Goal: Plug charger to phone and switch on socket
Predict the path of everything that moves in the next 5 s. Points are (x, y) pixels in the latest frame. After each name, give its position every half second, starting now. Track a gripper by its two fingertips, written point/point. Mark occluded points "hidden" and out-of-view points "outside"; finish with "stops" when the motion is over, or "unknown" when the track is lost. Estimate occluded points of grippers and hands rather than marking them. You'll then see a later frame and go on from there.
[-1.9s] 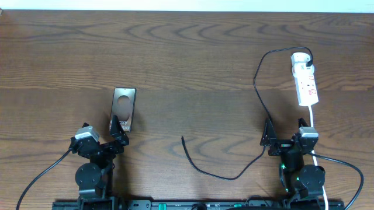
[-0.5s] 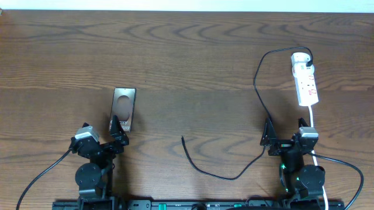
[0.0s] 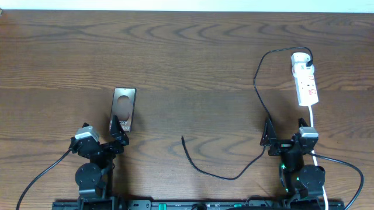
robot's left gripper: (89, 124)/(115, 117) (89, 124)/(115, 117) (89, 124)/(116, 117) (89, 124)/(116, 117) (89, 124)/(115, 117) (89, 124)/(115, 117) (89, 124)/(115, 117) (92, 125)/(119, 119) (79, 83)/(111, 76) (94, 79)/(121, 73) (103, 98)/(130, 93)

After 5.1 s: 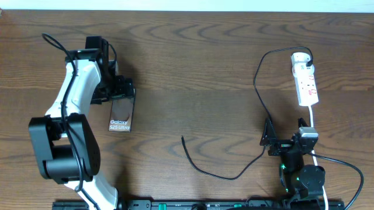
robot's left gripper: (104, 100)/(131, 96) (105, 102)/(131, 100) (108, 107)/(134, 105) (109, 109)/(135, 106) (109, 107)/(135, 105) (110, 111)/(135, 109) (112, 110)/(138, 110) (111, 107)/(137, 109) (112, 109)/(137, 110) stops

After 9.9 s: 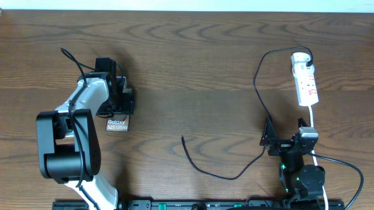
Galaxy S25 Ultra phone: (120, 110) (120, 110) (120, 110) (120, 110) (120, 110) (120, 110) (120, 106) (129, 97) (143, 91) (155, 90) (159, 87)
robot's left gripper: (111, 112)/(131, 112) (110, 112)/(133, 112) (110, 111)/(132, 112) (112, 111)/(130, 112) (112, 111)/(130, 112) (112, 111)/(130, 112) (111, 112)/(130, 113) (119, 96)/(138, 96) (142, 98)/(154, 85) (159, 102)/(160, 79) (161, 97)/(158, 73)

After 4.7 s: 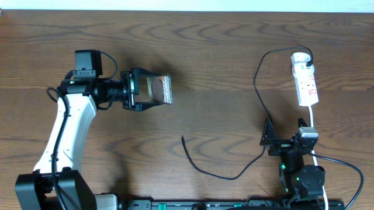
Galaxy S25 Ultra phone: (160, 89) (159, 86) (159, 84) (159, 84) (157, 86) (151, 94) (146, 105) (146, 110) (152, 111) (155, 110) (156, 109)
robot's left gripper: (161, 99)/(160, 75) (161, 97)/(158, 73) (162, 97)/(158, 73) (162, 97)/(158, 73) (160, 97)/(156, 74) (154, 107)/(152, 85) (144, 116)/(142, 95) (143, 120)/(143, 99) (151, 121)/(150, 101) (154, 121)/(152, 100) (156, 119)/(154, 98)
robot's right gripper: (268, 119)/(299, 119) (268, 119)/(299, 119) (268, 119)/(299, 119) (266, 119)/(297, 118) (262, 114)/(291, 108) (220, 83)/(237, 80) (190, 79)/(196, 79) (161, 103)/(170, 101) (152, 111)/(162, 108) (153, 109)/(160, 108) (154, 109)/(160, 108)

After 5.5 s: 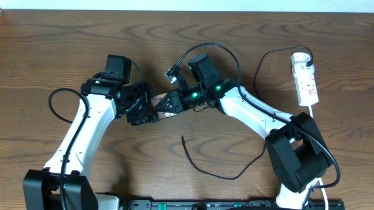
Galaxy S25 Ultra phone: (157, 109) (154, 114) (162, 111) (182, 81) (194, 56) (176, 56) (165, 65) (161, 69) (158, 71) stops
robot's left gripper: (157, 118)/(155, 97) (156, 110)/(155, 101) (157, 112)/(158, 88) (162, 82)/(170, 59) (167, 79)/(171, 59) (164, 76)/(160, 56) (149, 68)/(144, 51) (145, 66)/(141, 52) (145, 66)/(141, 52) (144, 62)/(143, 61) (144, 62)/(143, 62)
robot's right gripper: (156, 109)/(160, 108) (159, 110)/(159, 110) (167, 110)/(167, 110) (198, 74)/(198, 75) (201, 52)/(201, 52) (179, 57)/(179, 57) (168, 65)/(169, 65) (166, 70)/(166, 70) (163, 72)/(163, 72) (162, 71)/(162, 72) (159, 69)/(162, 76)

